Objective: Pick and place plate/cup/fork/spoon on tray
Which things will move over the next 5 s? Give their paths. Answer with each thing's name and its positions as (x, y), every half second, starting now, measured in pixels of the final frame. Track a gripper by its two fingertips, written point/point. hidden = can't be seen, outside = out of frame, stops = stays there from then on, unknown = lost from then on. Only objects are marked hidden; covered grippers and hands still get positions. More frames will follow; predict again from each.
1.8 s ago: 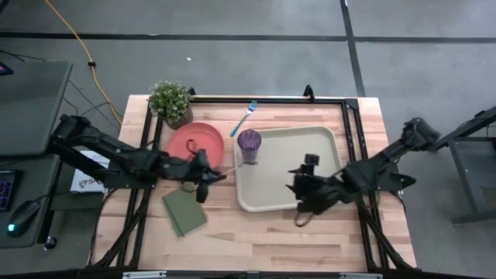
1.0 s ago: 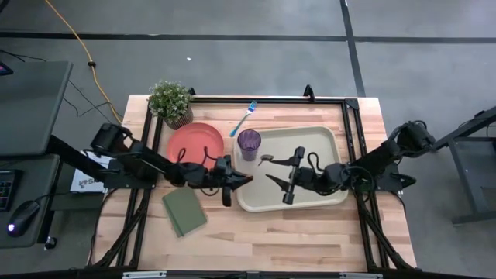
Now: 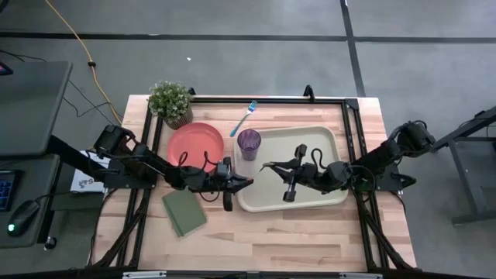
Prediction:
spoon with orange handle: (261, 170) (271, 170) (275, 172) (267, 174) stops
robot's left gripper: (253, 182)/(253, 183) (237, 168)/(238, 175) (224, 162)/(225, 171) (224, 163)/(225, 173) (224, 163)/(225, 173) (224, 163)/(225, 173) (224, 163)/(225, 173) (224, 163)/(225, 173) (224, 163)/(225, 173) (225, 164)/(225, 174) (221, 154)/(221, 164)
robot's right gripper: (269, 165)/(270, 164) (287, 159)/(288, 159) (276, 157)/(276, 157) (267, 160)/(267, 160) (267, 160)/(267, 160) (267, 159)/(267, 159) (266, 160)/(268, 158) (268, 160)/(270, 157) (273, 158)/(276, 154) (283, 159)/(285, 154) (290, 160)/(291, 156)

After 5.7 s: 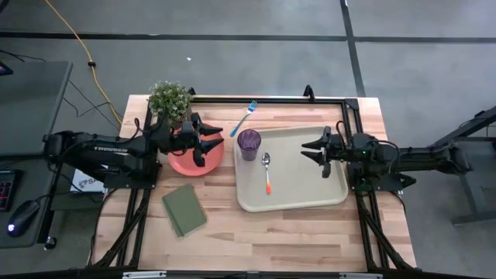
coral red plate: (195, 149) (195, 149) (195, 149) (195, 149) (195, 150) (197, 142) (228, 125) (285, 139) (309, 169) (308, 168) (304, 162)
robot's left gripper: (223, 131)/(224, 139) (224, 144)/(224, 152) (209, 166)/(210, 174) (205, 169)/(207, 176) (204, 173)/(204, 174) (200, 165)/(200, 165) (227, 146)/(227, 146) (279, 163)/(279, 163) (293, 196)/(293, 196) (294, 191)/(294, 191) (292, 186)/(292, 186)
robot's right gripper: (301, 152)/(301, 146) (304, 150)/(304, 144) (303, 150)/(304, 145) (303, 150)/(304, 145) (303, 150)/(304, 144) (304, 150)/(304, 144) (306, 149)/(306, 143) (335, 147)/(333, 139) stops

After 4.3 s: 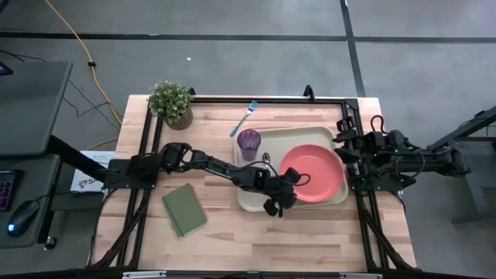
coral red plate: (311, 173) (304, 162) stops
robot's left gripper: (295, 195)/(295, 195) (292, 187)/(292, 187) (292, 185)/(291, 186) (290, 179)/(285, 189) (276, 191)/(272, 201) (236, 162)/(236, 162) (234, 161)/(234, 161) (234, 161)/(234, 161) (234, 161)/(234, 161) (237, 116)/(237, 117) (237, 109)/(239, 111)
robot's right gripper: (334, 148)/(332, 140) (333, 148)/(331, 140) (331, 146)/(330, 139) (332, 146)/(330, 138) (318, 146)/(317, 139) (294, 149)/(295, 149) (283, 159)/(283, 159) (279, 165)/(279, 165) (278, 174)/(278, 174) (286, 158)/(286, 158) (288, 158)/(288, 158)

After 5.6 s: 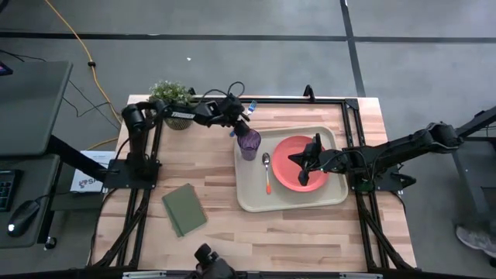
blue metallic fork: (244, 118) (243, 118) (240, 116) (238, 116) (238, 115) (237, 115) (235, 113) (231, 98) (241, 129) (251, 160) (257, 171)
robot's left gripper: (239, 118)/(244, 124) (235, 119)/(239, 124) (232, 119)/(232, 119) (231, 112)/(232, 113) (226, 120)/(230, 126) (223, 121)/(227, 128) (221, 121)/(221, 121) (220, 111)/(220, 111) (240, 158)/(240, 158) (238, 173)/(238, 173) (243, 181)/(243, 181)
robot's right gripper: (288, 157)/(288, 157) (288, 157)/(288, 157) (288, 159)/(288, 159) (287, 159)/(287, 159) (286, 160)/(286, 160) (286, 160)/(286, 160) (286, 161)/(286, 161) (284, 159)/(284, 159) (275, 163)/(275, 163) (276, 169)/(273, 156) (271, 170)/(267, 153)

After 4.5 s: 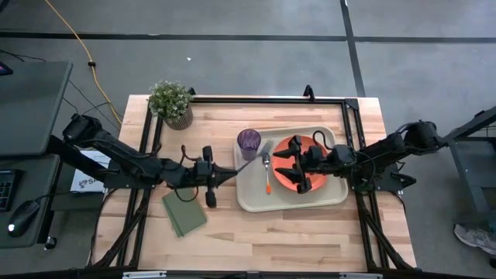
blue metallic fork: (251, 160) (257, 171) (258, 169) (257, 168) (284, 153) (276, 157) (263, 163) (252, 168) (252, 168) (252, 170) (242, 177)
robot's left gripper: (238, 173)/(238, 173) (243, 181)/(243, 181) (246, 179)/(246, 179) (242, 171)/(243, 175) (233, 163)/(237, 174) (239, 162)/(243, 172) (240, 164)/(244, 174) (242, 163)/(247, 173) (244, 167)/(245, 168) (242, 166)/(242, 166) (236, 169)/(236, 169)
robot's right gripper: (276, 169)/(273, 156) (271, 170)/(267, 153) (271, 169)/(268, 159) (269, 162)/(269, 162) (289, 149)/(289, 149) (274, 154)/(274, 154) (255, 161)/(255, 161) (249, 168)/(249, 168) (249, 167)/(249, 167) (248, 171)/(250, 166) (257, 180)/(264, 163)

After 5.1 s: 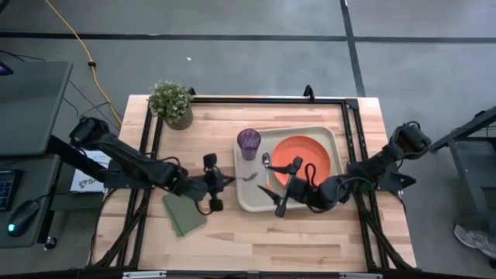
blue metallic fork: (240, 178) (229, 218) (238, 220) (243, 216) (246, 207) (245, 206) (244, 207) (248, 204) (261, 201) (272, 197) (270, 191)
robot's left gripper: (236, 177)/(236, 177) (219, 222)/(219, 222) (226, 231)/(226, 231) (229, 222)/(229, 222) (234, 215)/(234, 215) (234, 214)/(234, 214) (232, 219)/(232, 219) (243, 205)/(242, 207) (255, 184)/(251, 190) (262, 156)/(257, 167) (253, 159)/(249, 170)
robot's right gripper: (258, 185)/(265, 167) (265, 225)/(259, 207) (258, 213)/(254, 196) (261, 213)/(260, 197) (262, 210)/(261, 197) (262, 202)/(262, 197) (261, 199)/(261, 195) (262, 195)/(262, 195) (279, 195)/(279, 195) (290, 192)/(290, 192) (287, 181)/(287, 181)

